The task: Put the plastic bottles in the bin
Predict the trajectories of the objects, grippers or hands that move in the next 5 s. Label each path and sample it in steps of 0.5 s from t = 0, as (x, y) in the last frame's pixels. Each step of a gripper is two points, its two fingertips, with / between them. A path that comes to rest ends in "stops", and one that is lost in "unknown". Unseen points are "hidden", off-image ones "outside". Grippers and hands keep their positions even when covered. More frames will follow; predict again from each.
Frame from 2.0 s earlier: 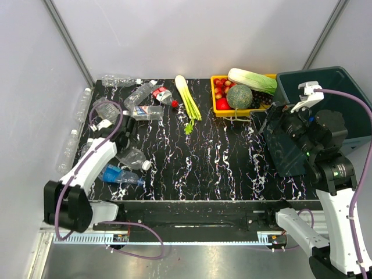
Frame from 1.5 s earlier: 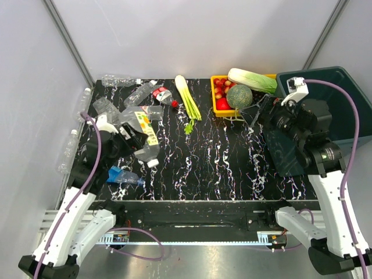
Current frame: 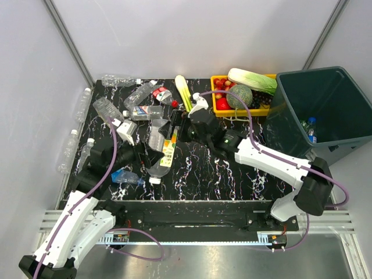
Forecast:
clear bottle with yellow fruit label: (161, 150) (160, 151) (182, 128) (242, 82) (307, 60) (319, 90) (311, 110) hidden hidden hidden hidden
crumpled bottle with blue label: (119, 176) (119, 176) (119, 176) (119, 176) (119, 176) (119, 176) (119, 176) (119, 176) (119, 176) (123, 173) (139, 153)
robot's left gripper: (150, 148)/(163, 153) (148, 149)/(163, 153) (146, 148)/(162, 153) (139, 149)/(157, 152) (135, 150)/(154, 152) (126, 152)/(146, 150) (113, 156)/(133, 148) (114, 169)/(131, 156) (116, 186)/(126, 168) (126, 183)/(128, 177) (138, 164)/(138, 163)
robot's right gripper: (160, 130)/(178, 131) (159, 135)/(173, 137) (177, 117)/(193, 119) (234, 72)/(259, 71) (299, 47)/(332, 45) (300, 80)/(328, 71) (295, 88)/(323, 79) (291, 82)/(323, 79) (269, 90)/(295, 89) (256, 92)/(278, 91) (240, 94)/(257, 96)

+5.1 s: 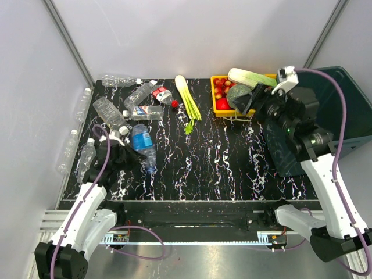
crumpled bottle with blue label: (144, 148) (161, 145) (166, 145) (172, 140) (203, 109) (264, 69) (311, 95) (324, 119) (326, 124) (326, 125) (321, 123)
robot's left gripper: (145, 158)/(146, 157) (163, 154)/(163, 154) (162, 154)/(163, 155) (156, 152)/(165, 156) (153, 152)/(163, 155) (152, 152)/(163, 154) (151, 153)/(162, 155) (147, 152)/(160, 154) (127, 153)/(145, 149) (102, 161)/(120, 150) (75, 157)/(94, 145)
robot's right gripper: (232, 100)/(247, 102) (184, 128)/(196, 126) (162, 133)/(171, 132) (165, 126)/(172, 125) (200, 97)/(210, 94) (258, 53)/(276, 52) (293, 68)/(310, 70) (290, 77)/(321, 81) (252, 81)/(279, 77) (236, 99)/(258, 92) (238, 106)/(259, 96)

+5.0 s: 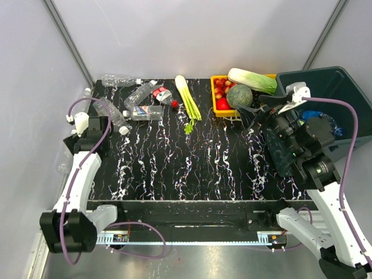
slim clear bottle with white cap: hidden (88, 160) (89, 160) (91, 161) (89, 161) (91, 159) (95, 157) (97, 154) (108, 144) (139, 132) (167, 147)
robot's left gripper: (76, 156)/(95, 144) (75, 165)/(94, 155) (83, 168)/(101, 158) (90, 158)/(107, 147) (83, 167)/(100, 157) (85, 163)/(102, 153) (86, 159)/(104, 148) (95, 166)/(108, 158) (98, 149)/(108, 143) (139, 140)/(148, 139) (163, 154)/(170, 159)
robot's right gripper: (238, 105)/(259, 96) (241, 105)/(262, 96) (241, 106)/(262, 97) (242, 106)/(263, 98) (243, 107)/(263, 99) (244, 107)/(264, 99) (244, 107)/(264, 99) (242, 106)/(262, 98) (232, 105)/(247, 101) (201, 122)/(214, 118) (186, 128)/(197, 126)

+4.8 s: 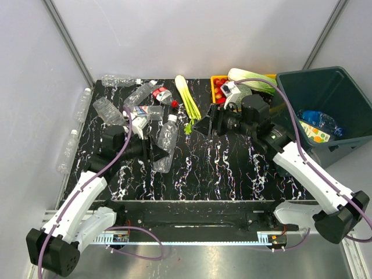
slim clear bottle with white cap: (166, 145) (169, 151) (170, 151) (197, 116) (278, 63) (296, 86) (319, 130) (320, 133) stops
robot's left gripper: (162, 150)/(169, 153) (165, 157)/(171, 164) (164, 157)/(172, 165) (161, 154)/(172, 166) (156, 152)/(169, 163) (153, 152)/(168, 161) (146, 150)/(163, 158) (126, 147)/(147, 150) (110, 138)/(130, 132) (116, 132)/(131, 123) (116, 133)/(129, 125)
robot's right gripper: (192, 127)/(203, 124) (176, 135)/(186, 134) (174, 131)/(177, 131) (191, 107)/(196, 107) (290, 51)/(300, 53) (306, 67)/(319, 70) (292, 76)/(322, 80) (261, 73)/(289, 75) (219, 106)/(241, 101) (222, 114)/(242, 107) (223, 116)/(242, 108)

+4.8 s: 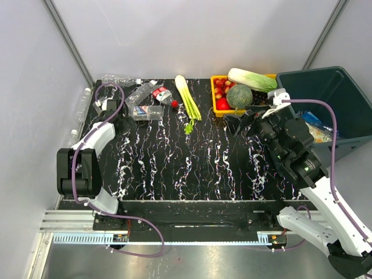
large ribbed clear bottle: (110, 115) (110, 115) (111, 115) (108, 111) (111, 105) (133, 107) (157, 119) (177, 129) (178, 125) (195, 105) (271, 63)
robot's left gripper: (118, 135)/(131, 127) (117, 135)/(129, 128) (120, 134)/(129, 128) (120, 134)/(127, 129) (113, 128)/(119, 123) (144, 132)/(151, 131) (162, 151)/(167, 155) (160, 150)/(166, 154) (159, 148)/(165, 151) (149, 143)/(165, 151) (143, 141)/(160, 148)
robot's right gripper: (225, 114)/(245, 107) (222, 116)/(241, 107) (223, 117)/(242, 108) (223, 118)/(242, 109) (221, 120)/(240, 112) (214, 122)/(230, 116) (198, 118)/(211, 120) (187, 120)/(198, 128) (185, 118)/(190, 123) (202, 96)/(211, 99) (272, 56)/(291, 62)

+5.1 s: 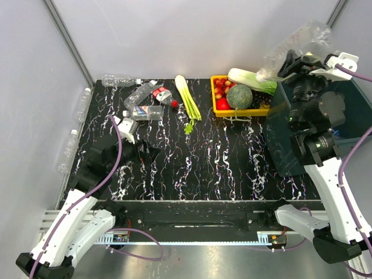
large ribbed clear bottle: (295, 52) (298, 76) (301, 99) (302, 109) hidden (301, 110) stops
robot's left gripper: (143, 141)/(160, 148) (141, 142)/(159, 148) (139, 142)/(158, 148) (129, 141)/(149, 142) (112, 147)/(131, 138) (82, 165)/(88, 145) (68, 159)/(80, 143) (69, 148)/(87, 145) (68, 149)/(86, 153) (65, 151)/(81, 157) (63, 154)/(76, 159)
robot's right gripper: (293, 51)/(315, 58) (320, 60)/(348, 65) (313, 75)/(346, 77) (287, 68)/(319, 71) (245, 98)/(267, 98) (232, 121)/(250, 118) (229, 121)/(245, 118) (231, 122)/(248, 117) (233, 127)/(250, 121) stops

